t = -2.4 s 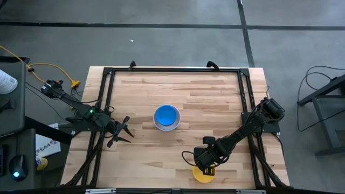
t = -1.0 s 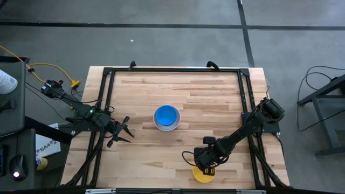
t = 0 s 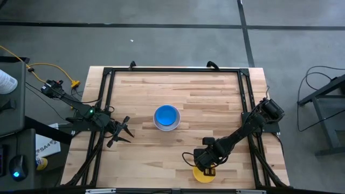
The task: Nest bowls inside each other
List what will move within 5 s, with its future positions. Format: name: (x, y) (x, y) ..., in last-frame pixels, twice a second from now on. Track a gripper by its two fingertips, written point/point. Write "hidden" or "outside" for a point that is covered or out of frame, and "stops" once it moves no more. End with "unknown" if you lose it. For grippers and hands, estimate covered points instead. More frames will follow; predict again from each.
yellow bowl: (204, 172) (199, 164) (189, 146) (182, 134) (175, 122) (168, 114) (169, 114) (167, 116) (167, 117) (169, 117) (171, 117)
robot's right gripper: (204, 159)/(204, 159) (199, 150)/(199, 150) (189, 134)/(189, 134) (183, 122)/(183, 122) (176, 110)/(176, 110) (169, 103)/(169, 103) (169, 102)/(169, 102) (168, 105)/(168, 105) stops

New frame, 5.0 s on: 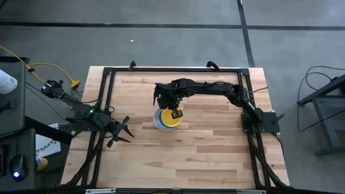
robot's right gripper: (169, 106)/(169, 106) (167, 108)/(167, 108) (166, 110)/(166, 110) (167, 110)/(167, 110) (167, 111)/(166, 109) (167, 111)/(166, 109) (164, 108)/(164, 107) (159, 112)/(158, 110) (169, 122)/(169, 120) (177, 132)/(177, 130) (188, 130)/(188, 128)

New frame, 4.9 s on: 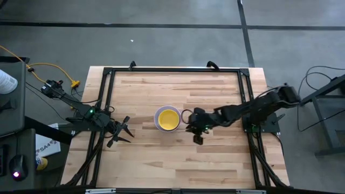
robot's right gripper: (185, 131)/(185, 129) (196, 130)/(196, 128) (204, 127)/(204, 126) (208, 126)/(207, 124) (212, 133)/(211, 131) (213, 128)/(212, 126) (213, 124)/(213, 122) stops

